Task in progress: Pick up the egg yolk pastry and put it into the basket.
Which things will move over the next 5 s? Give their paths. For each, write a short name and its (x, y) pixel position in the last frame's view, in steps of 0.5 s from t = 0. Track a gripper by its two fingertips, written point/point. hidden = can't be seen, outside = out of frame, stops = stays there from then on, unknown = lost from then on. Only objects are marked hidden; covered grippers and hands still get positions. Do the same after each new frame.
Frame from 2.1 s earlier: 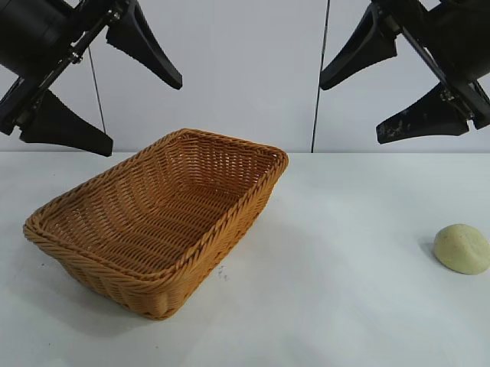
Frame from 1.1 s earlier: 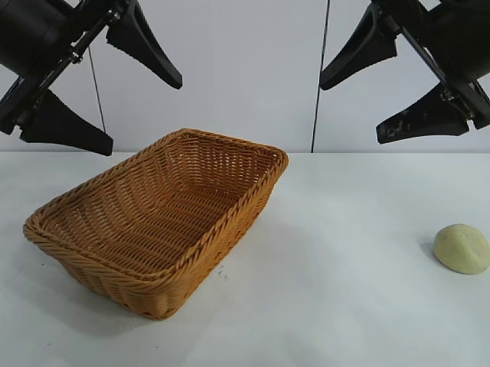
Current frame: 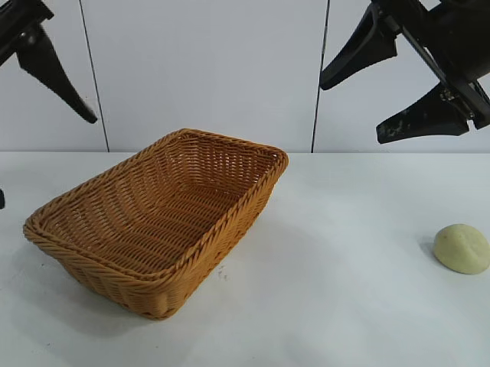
wicker basket: (158, 221) (158, 221) (158, 221) (162, 222) (170, 225) (182, 216) (199, 190) (228, 203) (232, 227) (229, 238) (229, 239)
left gripper: (94, 122)/(2, 206) (94, 174)/(13, 253) (115, 220)/(41, 295) (115, 240)/(61, 302) (100, 256)/(76, 295) (93, 245)/(80, 263) (95, 201)/(72, 202) (122, 204)/(99, 203) (132, 224)/(109, 223) (134, 233)/(112, 231) (147, 174)/(97, 182)

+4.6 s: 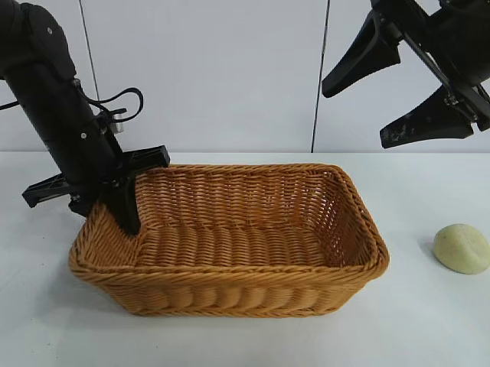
left gripper: (135, 233)/(112, 232) (148, 166)/(96, 176) (130, 124)/(64, 139) (64, 121)/(11, 130) (9, 114)/(0, 118) outside outside outside outside outside outside
right gripper: (325, 95)/(383, 145) (325, 95)/(383, 146) (325, 96)/(383, 146) (325, 96)/(383, 146) (325, 96)/(383, 146) (325, 96)/(383, 146) (325, 96)/(383, 146) (325, 98)/(384, 147) (360, 110)/(427, 145) (411, 151)/(487, 164) (421, 212)/(488, 221)

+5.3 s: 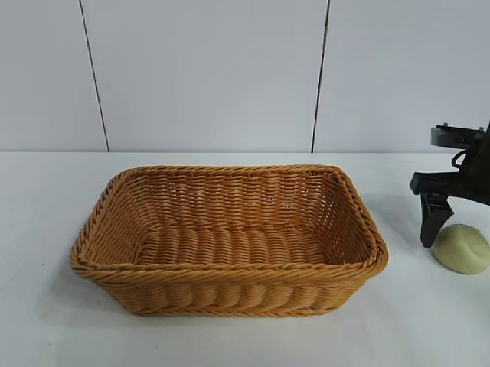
pale yellow egg yolk pastry: (462, 248) (471, 226) (436, 124) (275, 128) (250, 174) (232, 222) (224, 243) stops
right gripper: (426, 246)/(488, 252) (460, 234)/(484, 226) (424, 132)/(447, 122) (264, 136)/(286, 122) (232, 143)/(273, 131) (207, 150)/(267, 139) (266, 133)/(331, 125) (375, 117)/(441, 115) outside outside outside

